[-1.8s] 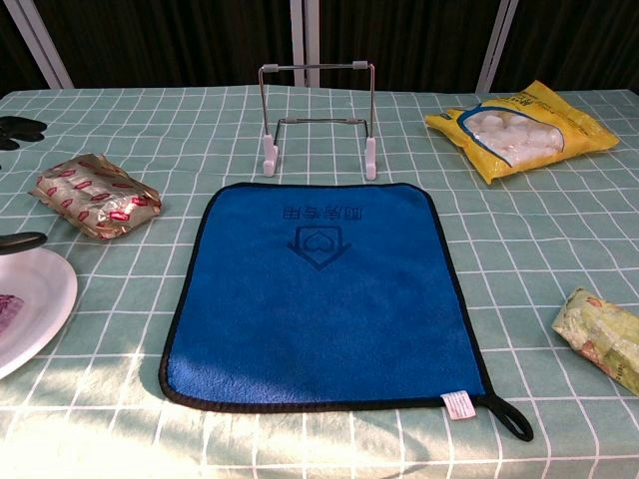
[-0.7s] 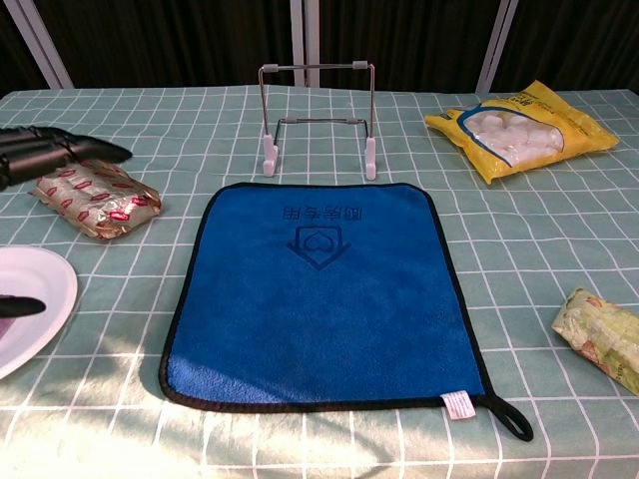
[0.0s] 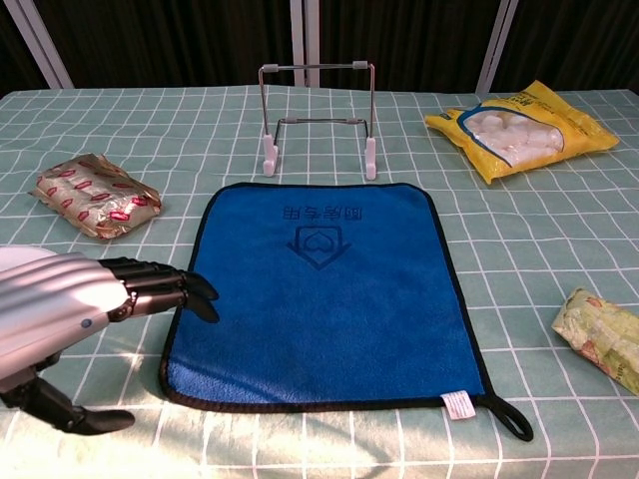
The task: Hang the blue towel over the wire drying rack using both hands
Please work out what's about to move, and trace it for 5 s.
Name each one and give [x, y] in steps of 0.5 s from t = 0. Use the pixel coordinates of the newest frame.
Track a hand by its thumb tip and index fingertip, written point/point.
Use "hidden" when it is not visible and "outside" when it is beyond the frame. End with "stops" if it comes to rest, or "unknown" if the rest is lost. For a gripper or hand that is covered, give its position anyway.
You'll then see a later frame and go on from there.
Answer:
blue towel with gray backing: [324, 298] [324, 298] [325, 298] [326, 297] [329, 296] [335, 290] [342, 284] [352, 273] [352, 263] [349, 253] [346, 246]
left robot hand: [134, 419]/[217, 320] [162, 409]/[219, 337] [178, 401]/[222, 346] [193, 381]/[219, 352] [204, 359]/[217, 343] [226, 327]/[238, 314] [252, 292]/[263, 280] [284, 250]/[293, 238] [303, 210]/[309, 198] [301, 183]/[306, 172] [299, 168]/[304, 157]
right robot hand: outside outside outside outside outside outside outside [620, 363]/[569, 237] [541, 380]/[495, 254] [490, 397]/[461, 261] [460, 402]/[447, 245]

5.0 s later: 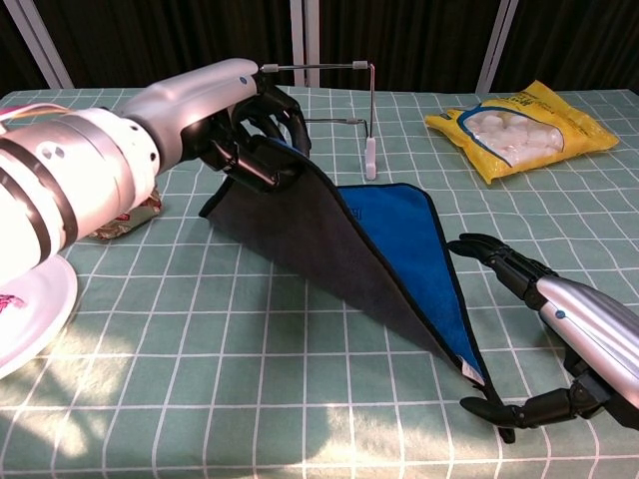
blue towel with gray backing: [346, 246] [344, 245] [342, 241] [337, 227] [344, 188] [351, 142] [345, 107] [333, 82] [319, 67] [306, 59] [303, 57]
left robot hand: [299, 168]/[304, 157] [298, 168]/[303, 157] [297, 167]/[302, 157] [291, 153]/[297, 143] [266, 113]/[273, 100] [246, 65]/[244, 53] outside outside outside outside outside
right robot hand: [460, 402]/[447, 245] [467, 378]/[449, 276] [469, 354]/[454, 305] [479, 307]/[473, 289] [522, 199]/[518, 183] [529, 92]/[526, 72] outside outside outside outside outside

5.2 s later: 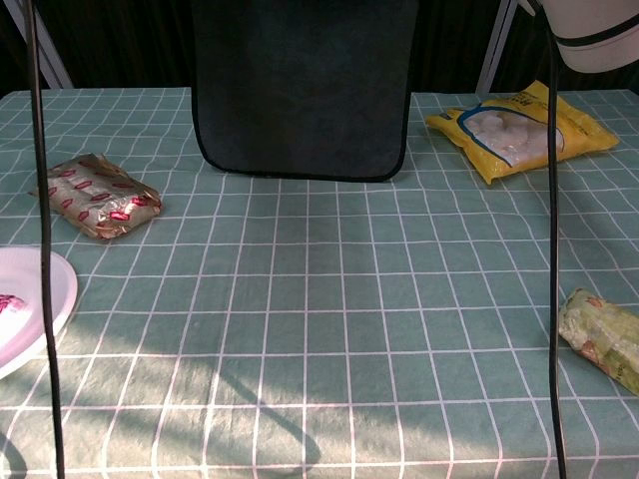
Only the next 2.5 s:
blue towel with gray backing: [304, 56] [297, 54] [295, 61] [302, 90] [305, 120] [305, 120]

